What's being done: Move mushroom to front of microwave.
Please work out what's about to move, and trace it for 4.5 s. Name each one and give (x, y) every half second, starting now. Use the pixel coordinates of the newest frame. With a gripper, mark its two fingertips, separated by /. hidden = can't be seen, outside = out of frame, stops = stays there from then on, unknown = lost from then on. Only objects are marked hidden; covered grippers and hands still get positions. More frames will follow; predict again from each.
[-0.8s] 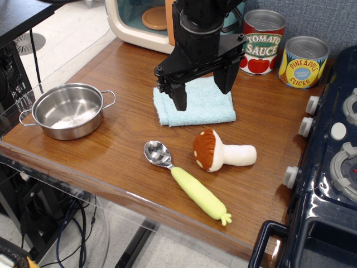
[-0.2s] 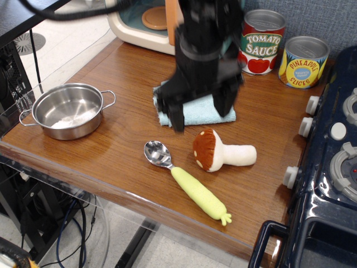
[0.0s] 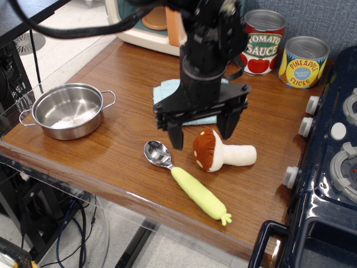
plush mushroom with brown cap: (223, 152) (223, 152) (223, 152) (216, 141) (184, 94) (153, 61) (137, 60) (126, 63) stops
black robot gripper: (178, 149)/(226, 138) (187, 161)/(233, 152) (198, 162)/(224, 158) (195, 149)/(213, 145) (167, 103)/(181, 98) (143, 70)/(154, 64) (130, 68)/(140, 63) (120, 71)/(130, 66) (111, 71)/(132, 60) (101, 61)/(128, 46)

